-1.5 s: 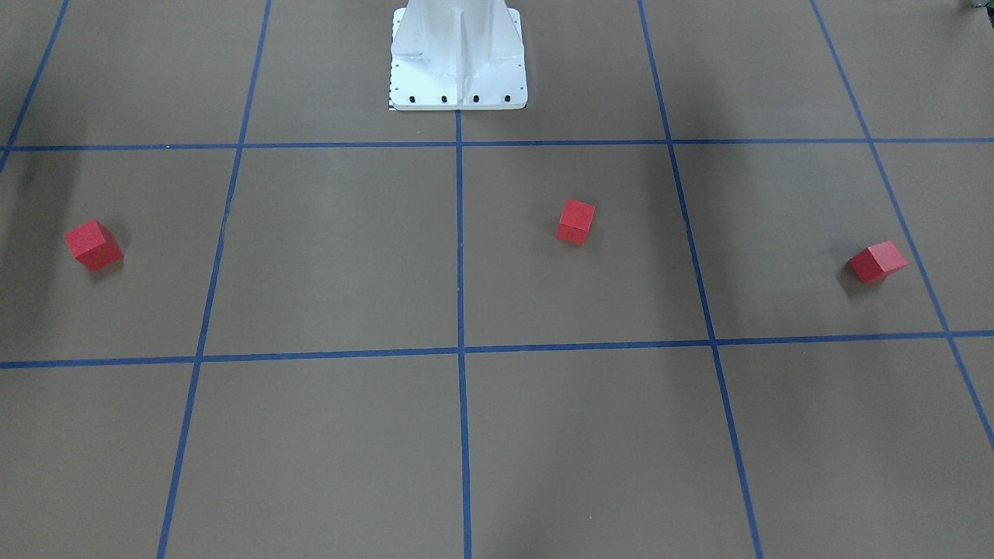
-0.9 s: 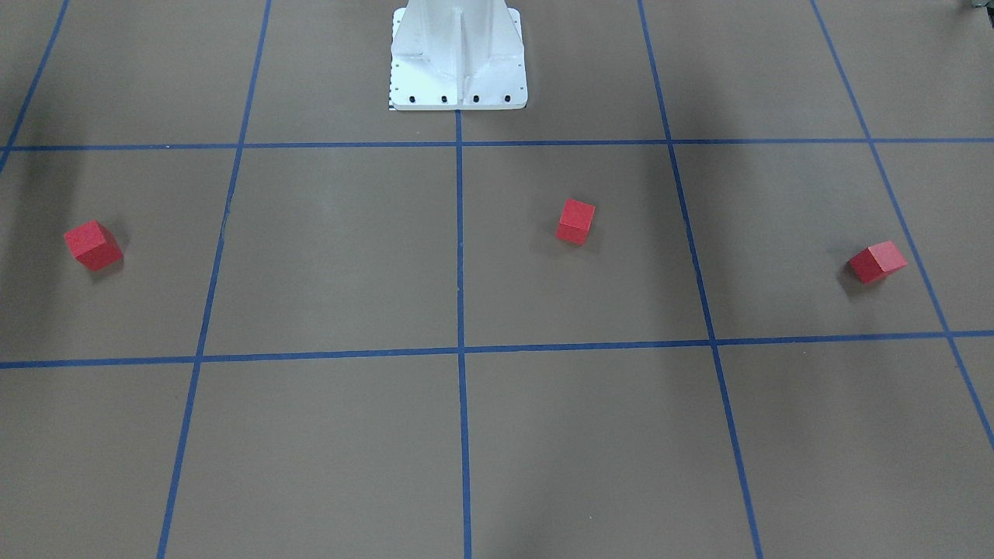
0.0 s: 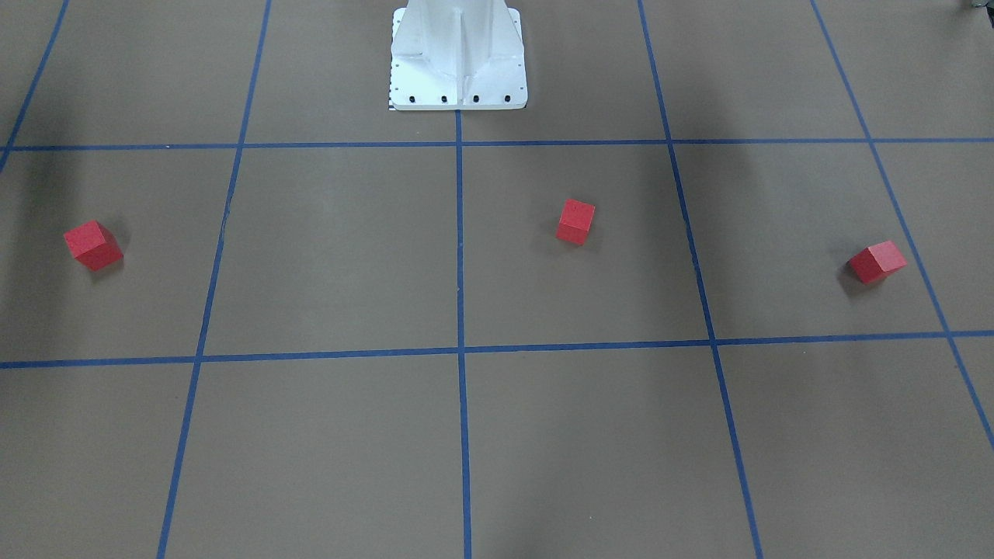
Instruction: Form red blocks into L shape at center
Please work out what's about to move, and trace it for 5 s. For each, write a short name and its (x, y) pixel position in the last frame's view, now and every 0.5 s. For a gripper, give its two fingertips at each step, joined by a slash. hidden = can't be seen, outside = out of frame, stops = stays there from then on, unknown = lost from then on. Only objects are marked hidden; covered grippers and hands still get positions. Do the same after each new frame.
red cube: (93, 245) (93, 245) (93, 245) (93, 245) (93, 245) (93, 245) (99, 245) (134, 262) (243, 261) (371, 248) (460, 237)
robot's right gripper: outside outside outside (66, 217)/(5, 244) (96, 215)/(39, 236) (114, 225)/(58, 247) (113, 233)/(79, 247) (146, 248)/(114, 261) (262, 268)/(228, 276) (425, 245)/(392, 245) (484, 229)/(453, 228)

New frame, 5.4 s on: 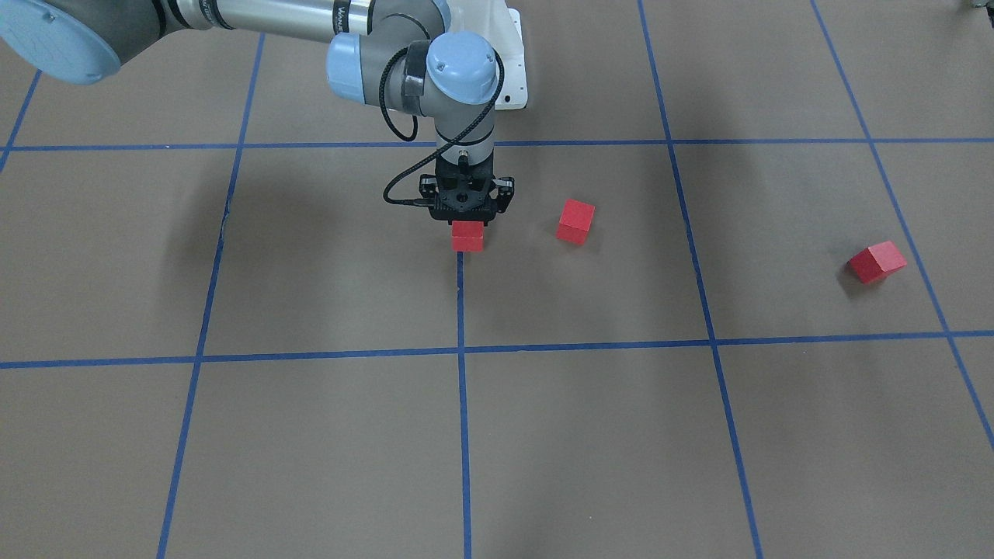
robot's left gripper: outside outside outside outside outside outside outside/(964, 219) (853, 260)/(795, 228) (684, 234)/(635, 203) (609, 216)/(559, 198) (605, 225)/(555, 210)
robot's right gripper: (485, 229)/(455, 227) (480, 230)/(449, 229) (477, 231)/(444, 231) (484, 229)/(439, 229) (450, 246)/(389, 247) (263, 295)/(188, 303) (1, 313)/outside outside outside stops

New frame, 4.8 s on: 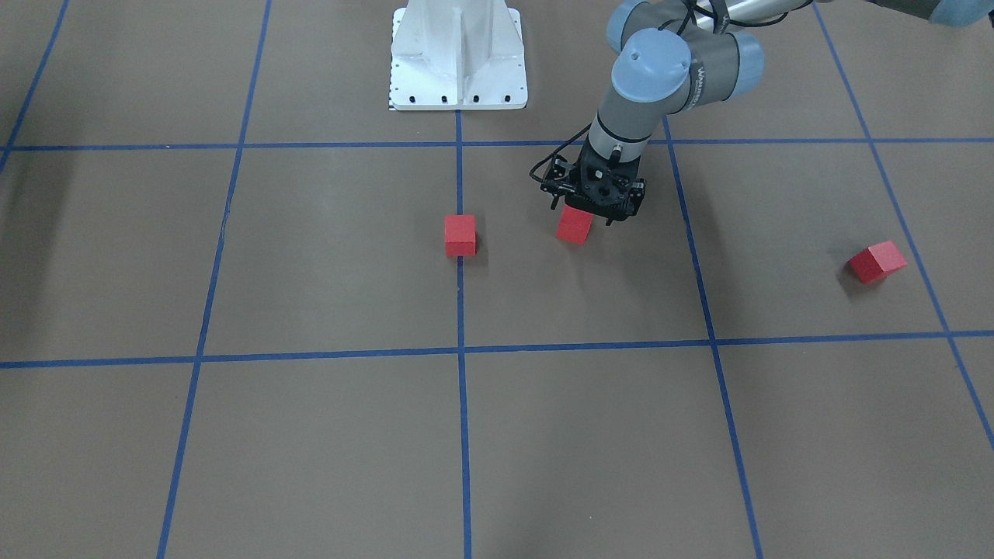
red cube: (576, 220) (575, 221) (575, 222) (573, 222) (572, 224) (571, 227) (551, 232) (500, 244) hidden hidden hidden
robot's left gripper: (605, 223)/(555, 208) (598, 223)/(549, 208) (591, 227)/(547, 214) (588, 228)/(549, 216) (589, 229)/(550, 218) (586, 232)/(557, 224) (575, 234)/(544, 226) (516, 248)/(483, 243) (474, 275)/(441, 273) (464, 267)/(433, 265) (465, 266)/(434, 265)

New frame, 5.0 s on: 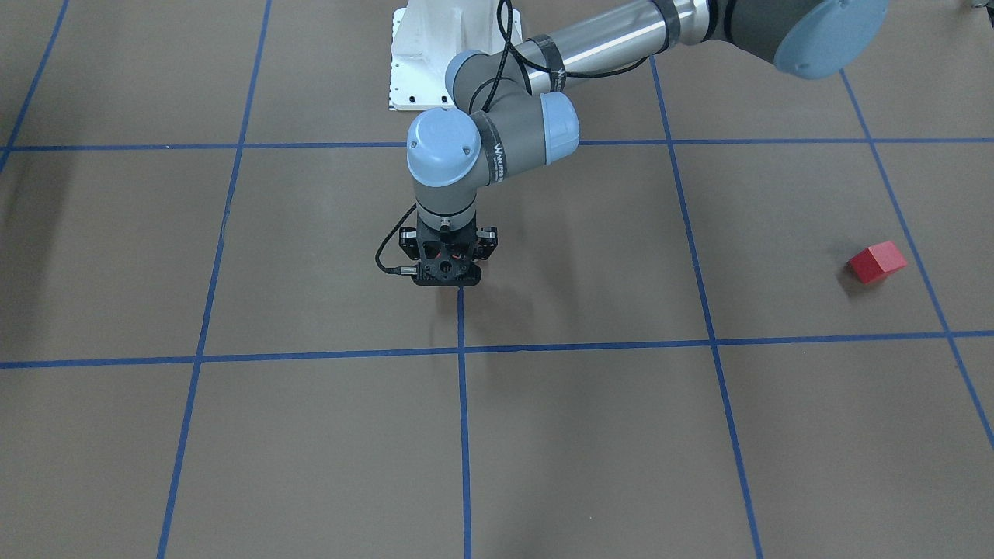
robot's left gripper: (465, 266)/(434, 265) (469, 270)/(438, 270) (475, 270)/(443, 271) (474, 270)/(443, 270) (475, 270)/(443, 270) (475, 270)/(444, 270) (485, 270)/(439, 269) (491, 263)/(435, 255) (605, 257)/(552, 237) (773, 265)/(720, 235) (901, 273)/(851, 235)

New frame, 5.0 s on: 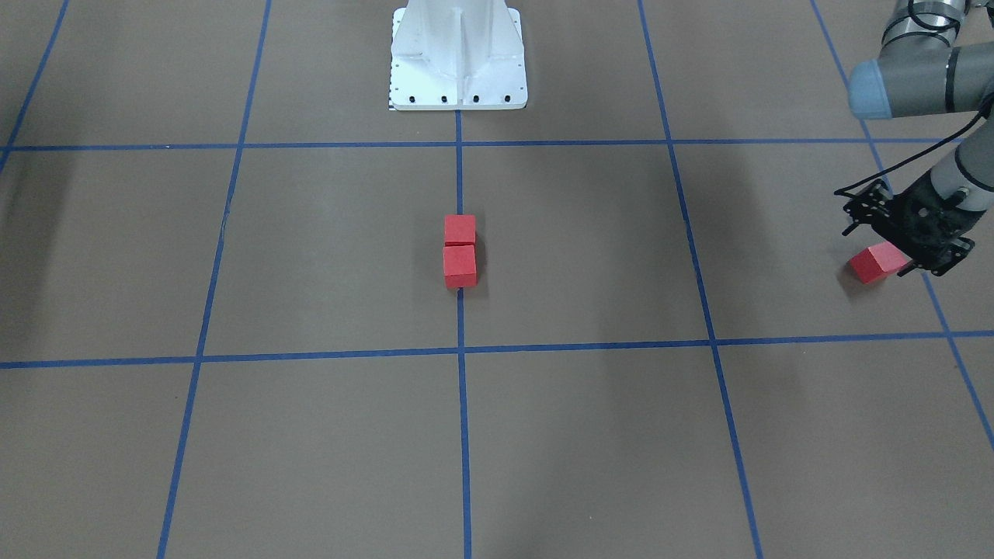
red cube: (876, 262) (876, 262) (876, 262) (876, 262) (876, 262) (876, 262) (865, 270) (849, 282) (818, 301) (744, 313) (631, 302)
robot's left gripper: (897, 272)/(846, 235) (925, 270)/(885, 228) (928, 263)/(889, 223) (926, 267)/(885, 229) (918, 273)/(878, 234) (904, 272)/(868, 234) (894, 274)/(866, 243) (872, 283)/(851, 260) (833, 319)/(811, 292) (766, 332)/(744, 303) (644, 318)/(630, 291)

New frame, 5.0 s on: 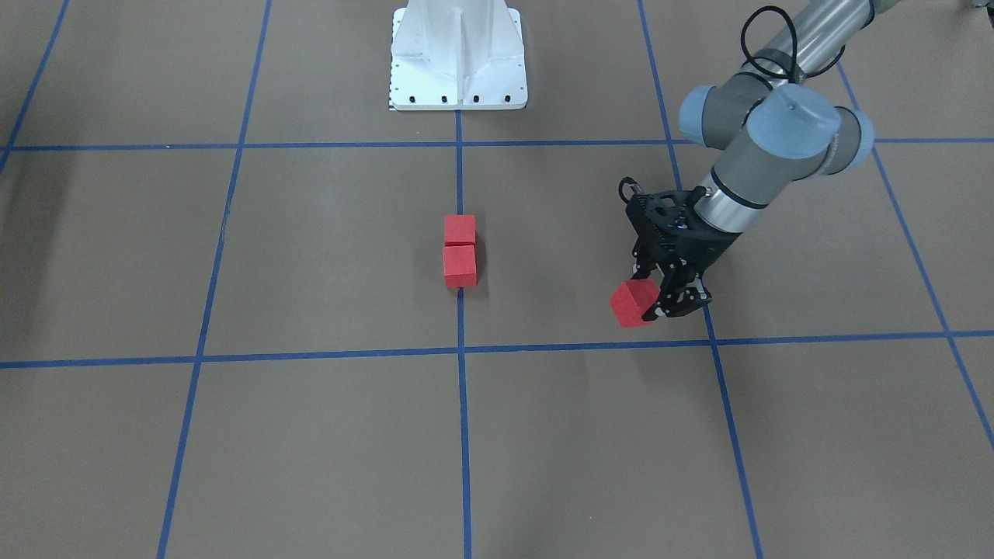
red cube: (635, 303) (569, 290) (511, 278) (507, 269) (504, 262) (500, 258) (495, 255) stops
robot's left gripper: (649, 319)/(634, 292) (572, 301)/(563, 273) (514, 295)/(513, 267) (506, 288)/(505, 260) (506, 277)/(505, 249) (498, 269)/(496, 242) (495, 268)/(493, 241) (495, 268)/(493, 241) (496, 269)/(494, 242) (496, 270)/(494, 242) (491, 274)/(487, 247)

